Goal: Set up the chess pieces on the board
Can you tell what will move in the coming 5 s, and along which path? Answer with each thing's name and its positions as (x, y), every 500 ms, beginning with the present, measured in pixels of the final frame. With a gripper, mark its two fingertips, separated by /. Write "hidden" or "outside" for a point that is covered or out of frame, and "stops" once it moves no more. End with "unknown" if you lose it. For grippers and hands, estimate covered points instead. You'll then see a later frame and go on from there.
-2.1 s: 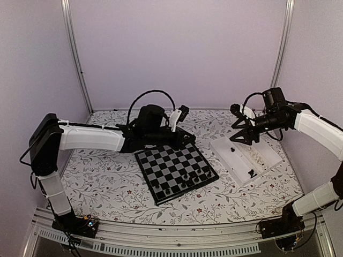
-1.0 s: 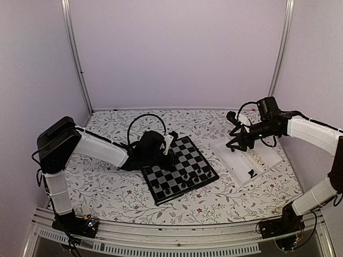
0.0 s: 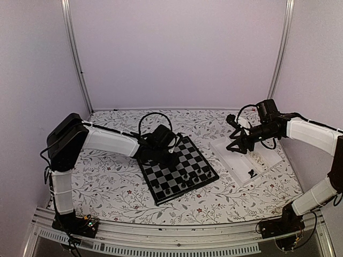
black chess piece: (173, 168) (173, 168) (173, 168) hidden hidden hidden (176, 188) stops
robot's left gripper: (174, 161)/(179, 163) (173, 162)/(178, 164) (175, 160)/(176, 160) (174, 159)/(175, 160) (172, 177)/(173, 178) (176, 185)/(177, 186) (177, 185)/(179, 186) (175, 184)/(178, 188) (178, 169)/(182, 175) (194, 143)/(200, 148) (197, 146)/(203, 151)
robot's right gripper: (227, 148)/(230, 138) (227, 148)/(230, 138) (227, 149)/(230, 138) (227, 149)/(230, 138) (227, 150)/(230, 139) (227, 150)/(230, 139) (227, 150)/(230, 139) (227, 150)/(230, 140) (239, 120)/(248, 108) (237, 145)/(240, 141) (233, 153)/(237, 150)

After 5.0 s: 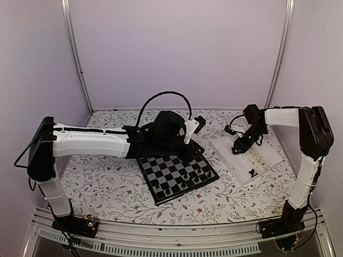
robot's left gripper: (197, 146)/(203, 151) (198, 149)/(203, 153) (198, 149)/(204, 154) (198, 150)/(204, 155) (198, 151)/(204, 156) (199, 152)/(204, 156) (198, 152)/(204, 157) (199, 154)/(204, 158) (198, 155)/(204, 160) (197, 157)/(203, 161) (196, 158)/(202, 162)
robot's right gripper: (234, 153)/(237, 150) (230, 153)/(234, 149) (228, 150)/(232, 147) (228, 145)/(232, 142) (226, 145)/(230, 142) (222, 146)/(225, 144) (226, 152)/(228, 149) (226, 153)/(229, 149) (228, 152)/(230, 148) (235, 144)/(235, 137) (236, 146)/(234, 140)

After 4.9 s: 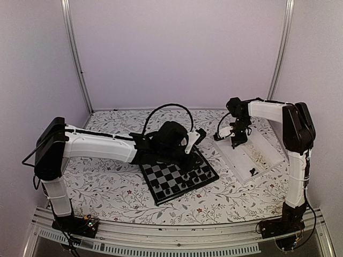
black pawn: (234, 147) hidden hidden hidden (235, 149) (227, 132) hidden hidden hidden hidden (215, 131)
robot's left gripper: (196, 158)/(202, 162) (196, 159)/(201, 163) (195, 160)/(201, 164) (194, 161)/(199, 166) (196, 158)/(201, 163) (207, 141)/(211, 148) (221, 133)/(225, 141) (218, 127)/(222, 133) (219, 130)/(221, 133) (219, 132)/(221, 135) (214, 130)/(216, 132)
robot's right gripper: (236, 146)/(234, 139) (235, 148)/(233, 142) (236, 149)/(234, 144) (236, 151)/(235, 147) (237, 150)/(238, 148) (228, 133)/(228, 133) (223, 130)/(223, 131) (222, 131)/(222, 132) (221, 131)/(221, 132) (221, 132)/(221, 133) (222, 128)/(222, 130)

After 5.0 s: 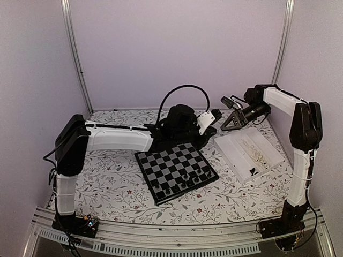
black pawn: (215, 131) hidden hidden hidden hidden (179, 179) stops
robot's left gripper: (213, 130)/(214, 132) (186, 163)/(187, 165) (177, 173)/(179, 175) (176, 178)/(178, 180) (176, 179)/(177, 182) (176, 178)/(179, 182) (175, 164)/(179, 171) (186, 132)/(190, 139) (183, 139)/(188, 146) stops
robot's right gripper: (222, 128)/(223, 130) (223, 133)/(226, 131) (222, 135)/(226, 133) (222, 135)/(226, 132) (222, 135)/(226, 133) (222, 136)/(226, 133) (224, 121)/(230, 116) (240, 124)/(243, 117) (254, 165)/(252, 158) (255, 170)/(252, 163) (253, 171)/(252, 167)

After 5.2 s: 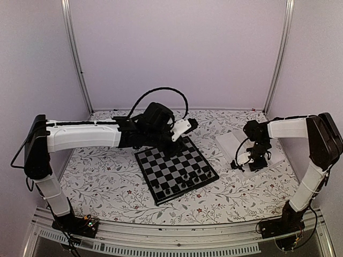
black pawn: hidden (243, 159) (226, 143) (206, 142) (195, 150) (195, 155) (195, 155) (195, 155) (195, 155) (195, 155) hidden
robot's left gripper: (182, 141)/(187, 149) (183, 142)/(187, 149) (189, 148)/(194, 154) (180, 137)/(185, 143) (170, 132)/(176, 138) (167, 136)/(174, 142) (175, 143)/(182, 147) (192, 143)/(197, 147) (193, 148)/(198, 152) (194, 152)/(197, 155) (195, 153)/(195, 154)
robot's right gripper: (252, 170)/(251, 168) (243, 160)/(242, 158) (228, 140)/(228, 138) (202, 141)/(202, 140) (194, 151)/(194, 150) (193, 156)/(194, 153) (204, 135)/(206, 130) (232, 123)/(235, 118) (232, 123)/(235, 118) (232, 124)/(234, 120) (231, 126)/(234, 121)

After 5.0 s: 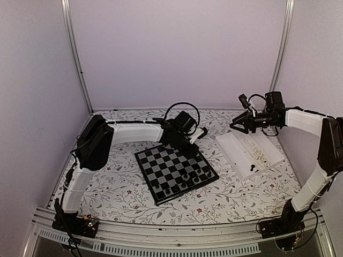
robot's left gripper: (195, 154)/(195, 154) (182, 154)/(183, 154) (176, 173)/(177, 174) (175, 177)/(176, 177) (174, 181)/(174, 181) (171, 180)/(174, 183) (179, 158)/(183, 163) (197, 144)/(201, 149) (195, 151)/(198, 155) stops
robot's right gripper: (231, 126)/(234, 121) (231, 126)/(233, 122) (231, 128)/(233, 123) (230, 128)/(233, 124) (230, 129)/(233, 124) (230, 129)/(233, 125) (242, 136)/(245, 130) (256, 165)/(257, 159) (256, 169)/(254, 161) (257, 168)/(253, 160) (252, 166)/(250, 162)

